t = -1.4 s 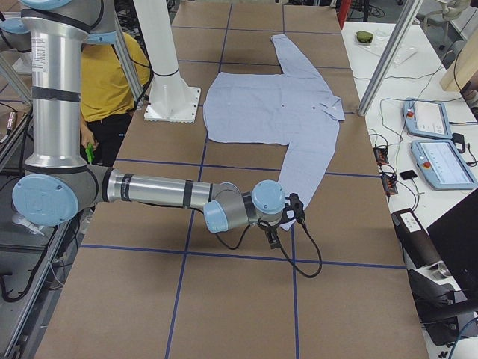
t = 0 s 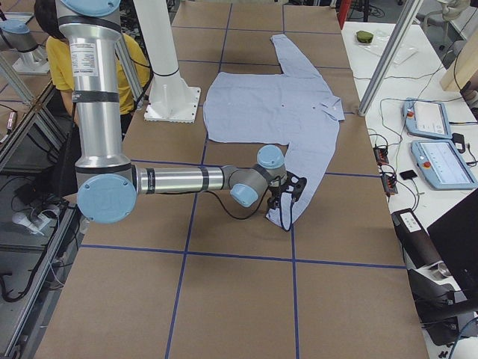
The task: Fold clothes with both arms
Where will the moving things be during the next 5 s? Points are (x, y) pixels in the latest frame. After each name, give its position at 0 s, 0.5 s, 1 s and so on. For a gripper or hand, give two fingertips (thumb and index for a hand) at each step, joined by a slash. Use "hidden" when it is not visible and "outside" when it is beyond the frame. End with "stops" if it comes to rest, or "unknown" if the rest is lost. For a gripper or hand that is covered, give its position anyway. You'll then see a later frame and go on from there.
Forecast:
light blue shirt: (280, 116) (280, 116) (280, 116) (280, 116) (280, 116) (280, 116) (279, 114) (278, 112) (276, 108) (275, 105) (274, 104)
hand on the right: outside outside outside outside outside outside outside (96, 116)/(98, 123) (97, 115)/(97, 122) (98, 117)/(97, 124) (99, 125)/(97, 132)
robot's right gripper: (286, 190)/(277, 207) (280, 198)/(270, 213) (278, 204)/(269, 218) (277, 207)/(269, 219) (276, 209)/(269, 218) (272, 211)/(271, 211) (277, 188)/(277, 188) (300, 142)/(300, 142) (302, 99)/(302, 99) (301, 77)/(301, 77) (297, 73)/(297, 74)

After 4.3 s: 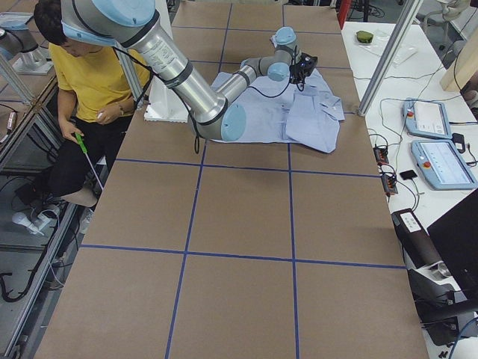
hand on the left: (82, 135)/(78, 142) (86, 136)/(83, 143) (90, 137)/(88, 143) stops
hand on the right: (98, 114)/(96, 121) (98, 122)/(97, 129) (99, 130)/(97, 136) (99, 137)/(98, 143) stops
robot's left gripper: outside/(276, 2) outside/(276, 2) outside/(276, 2) outside/(276, 2) outside/(275, 4) (279, 5)/(276, 9) (277, 13)/(277, 18) (274, 25)/(275, 30) (273, 28)/(275, 33) stops
robot's right gripper: (302, 83)/(302, 83) (298, 74)/(298, 74) (297, 71)/(297, 71) (296, 69)/(295, 70) (297, 59)/(292, 70) (303, 62)/(295, 76) (307, 80)/(298, 95) (306, 85)/(298, 101) stops

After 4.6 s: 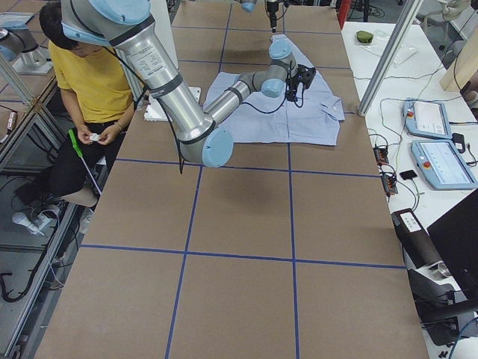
robot's left gripper: (272, 28)/(274, 33) (272, 29)/(274, 34) (273, 31)/(275, 36) (272, 33)/(274, 38) (271, 34)/(273, 39) (272, 36)/(273, 39) (273, 38)/(273, 38) (280, 35)/(280, 35) (292, 47)/(292, 47) (288, 75)/(288, 75) (287, 92)/(287, 92)
robot's right gripper: (304, 84)/(296, 100) (304, 85)/(296, 101) (303, 86)/(296, 102) (303, 86)/(295, 102) (302, 86)/(295, 102) (302, 86)/(294, 102) (302, 85)/(294, 101) (303, 85)/(295, 101) (309, 99)/(301, 116) (313, 119)/(306, 137) (311, 124)/(303, 142)

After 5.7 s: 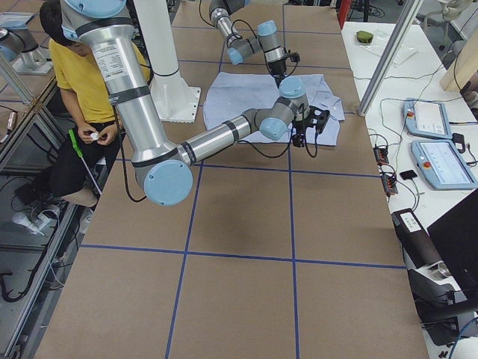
robot's left gripper: (285, 98)/(289, 100) (276, 84)/(280, 85) (274, 71)/(276, 72) (277, 68)/(279, 70) (277, 68)/(279, 70) (277, 68)/(279, 70) (277, 69)/(279, 70) (276, 69)/(279, 70) (270, 69)/(273, 72) (238, 64)/(242, 68) (221, 66)/(224, 71)
robot's right gripper: (311, 128)/(302, 145) (293, 124)/(284, 140) (248, 119)/(235, 130) (220, 126)/(207, 135) (214, 134)/(203, 142) (212, 136)/(206, 141) (211, 138)/(207, 140) (211, 138)/(208, 140) stops

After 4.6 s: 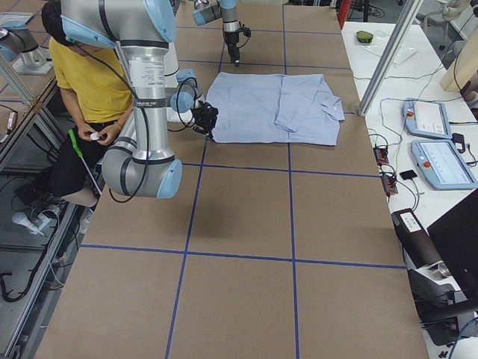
light blue shirt: (271, 109) (271, 109) (271, 109) (271, 109) (271, 109) (271, 109) (271, 109) (271, 109) (274, 108) (278, 106) (281, 104)
robot's left gripper: (233, 64)/(237, 68) (220, 67)/(223, 72) (219, 71)/(222, 75) (219, 72)/(222, 76) (219, 73)/(221, 76) (220, 73)/(222, 76) (220, 73)/(221, 76) (221, 74)/(221, 75) (221, 70)/(221, 70) (220, 53)/(220, 53) (240, 47)/(240, 47)
robot's right gripper: (211, 138)/(211, 138) (212, 138)/(211, 138) (212, 137)/(212, 137) (214, 136)/(214, 136) (214, 135)/(214, 135) (214, 135)/(214, 135) (214, 134)/(214, 135) (214, 134)/(214, 134) (215, 129)/(214, 129) (217, 119)/(217, 119) (243, 104)/(243, 104)

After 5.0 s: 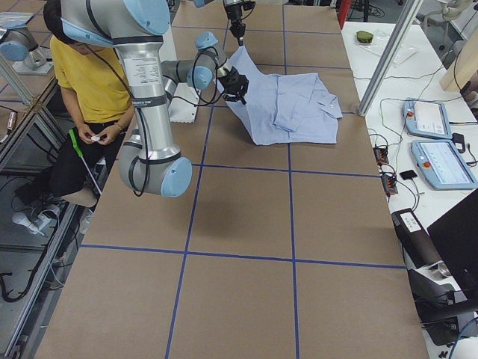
light blue shirt: (282, 104) (290, 105) (298, 106) (301, 107) stops
robot's left gripper: (242, 47)/(242, 47) (270, 42)/(270, 42) (291, 47)/(291, 47) (305, 58)/(305, 59) (318, 65)/(318, 65) (317, 64)/(323, 66) (315, 60)/(322, 63) (309, 54)/(316, 56) stops
robot's right gripper: (245, 104)/(245, 104) (276, 104)/(276, 104) (300, 113)/(300, 113) (317, 123)/(317, 123) (324, 132)/(324, 132) (329, 133)/(326, 135) (335, 131)/(329, 135) (312, 125)/(304, 132) (283, 131)/(272, 140) (279, 133)/(269, 142) (276, 136)/(275, 136)

